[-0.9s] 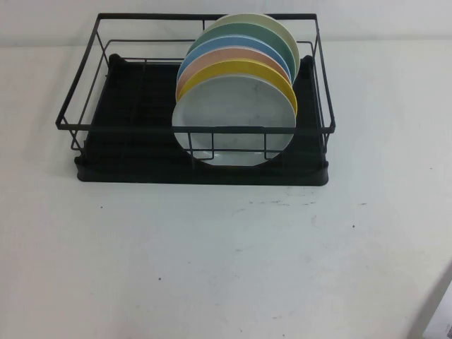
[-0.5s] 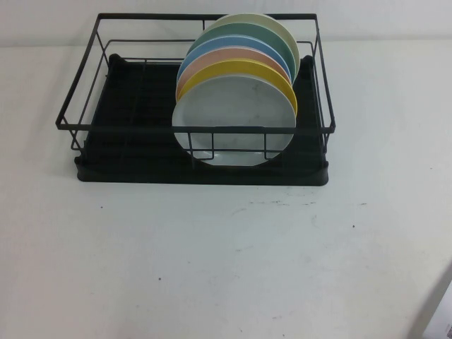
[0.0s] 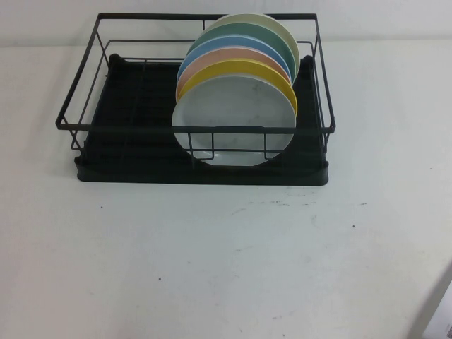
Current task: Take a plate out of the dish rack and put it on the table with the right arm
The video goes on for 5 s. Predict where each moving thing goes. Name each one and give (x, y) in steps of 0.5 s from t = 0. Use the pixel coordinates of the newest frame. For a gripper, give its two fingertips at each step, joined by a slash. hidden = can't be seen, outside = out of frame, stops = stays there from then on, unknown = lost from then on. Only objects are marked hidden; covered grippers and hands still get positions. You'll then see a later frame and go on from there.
grey plate: (234, 120) (234, 120) (234, 120) (234, 120) (234, 120) (234, 120) (234, 120) (234, 120) (234, 120) (232, 108) (237, 104)
robot's right gripper: outside outside outside outside (402, 155)/(402, 155) (298, 122)/(301, 119) (267, 109)/(278, 89) (270, 99)/(282, 79) (264, 96)/(275, 77) (265, 95)/(267, 90) outside

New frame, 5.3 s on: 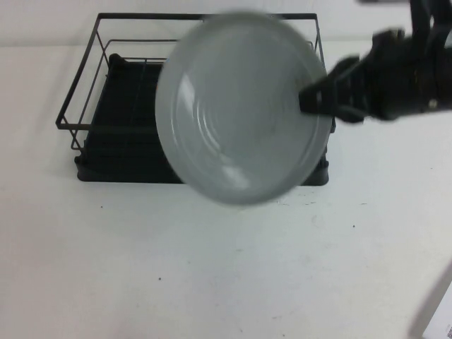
grey plate: (244, 107) (240, 174) (237, 229) (241, 232) stops
robot's right gripper: (306, 99)/(311, 98) (288, 232)/(292, 233) (286, 230)/(295, 233) (296, 196)/(310, 197) (370, 236)/(370, 236) (411, 270)/(411, 270) outside outside outside outside outside

